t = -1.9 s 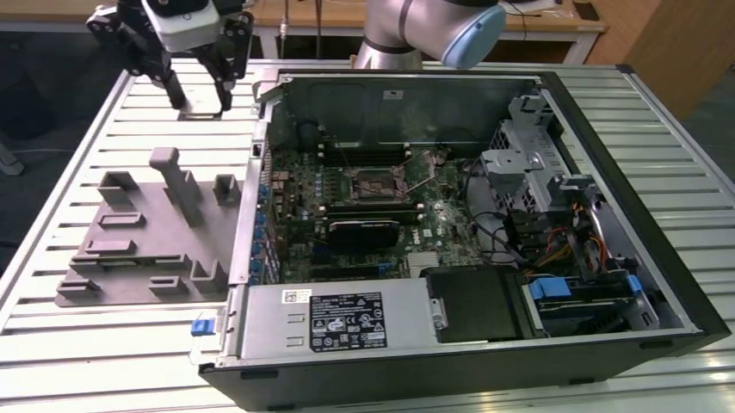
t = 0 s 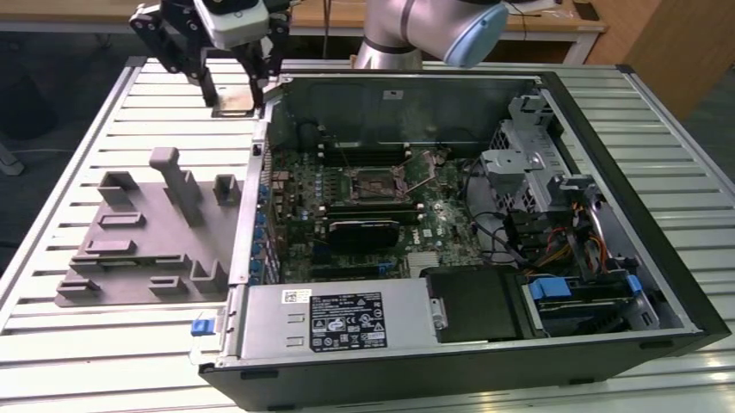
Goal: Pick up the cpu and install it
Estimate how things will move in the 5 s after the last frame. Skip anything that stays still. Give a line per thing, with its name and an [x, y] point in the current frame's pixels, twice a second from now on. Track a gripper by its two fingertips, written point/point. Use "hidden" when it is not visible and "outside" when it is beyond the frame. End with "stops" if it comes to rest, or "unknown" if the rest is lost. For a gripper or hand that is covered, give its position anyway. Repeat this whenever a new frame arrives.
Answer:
silver square CPU: [235, 103] [243, 102] [253, 101] [263, 99] [273, 99] [284, 98] [294, 97] [303, 96] [314, 95] [324, 95] [335, 94]
gripper: [260, 108]/[220, 107] [268, 108]/[228, 107] [277, 107]/[238, 106] [287, 106]/[248, 105] [298, 106]/[259, 104] [307, 105]/[269, 104] [317, 104]/[278, 103] [326, 103]/[288, 102] [336, 103]/[298, 101] [346, 102]/[308, 101] [356, 101]/[319, 100]

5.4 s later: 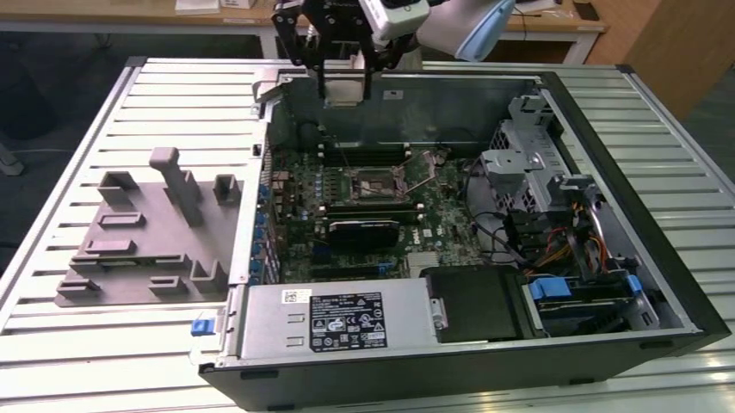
silver square CPU: [343, 93] [346, 95] [348, 98] [350, 100] [352, 103] [354, 107] [356, 110] [358, 113] [360, 115] [363, 118] [365, 122]
gripper: [364, 101]/[327, 99] [368, 100]/[331, 99] [369, 102]/[332, 101] [370, 107]/[333, 106] [370, 111]/[334, 110] [372, 114]/[336, 113] [374, 117]/[339, 116] [376, 120]/[341, 119] [378, 122]/[343, 121] [380, 125]/[346, 124] [382, 128]/[348, 127]

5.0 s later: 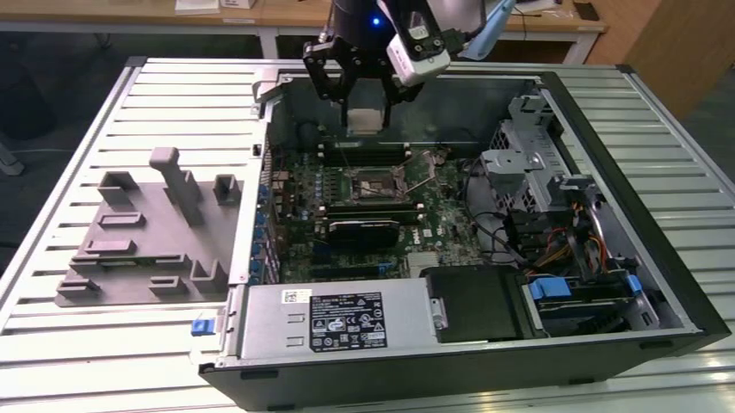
silver square CPU: [365, 122] [367, 125] [369, 129] [369, 135] [370, 140] [371, 146] [376, 150] [377, 155] [378, 159] [377, 163] [376, 166]
gripper: [382, 128]/[348, 127] [384, 131]/[350, 131] [386, 136]/[352, 136] [386, 142]/[353, 141] [386, 147]/[353, 146] [387, 151]/[355, 151] [390, 156]/[359, 155] [392, 160]/[361, 160] [392, 165]/[361, 164] [391, 169]/[361, 168] [390, 171]/[361, 171]

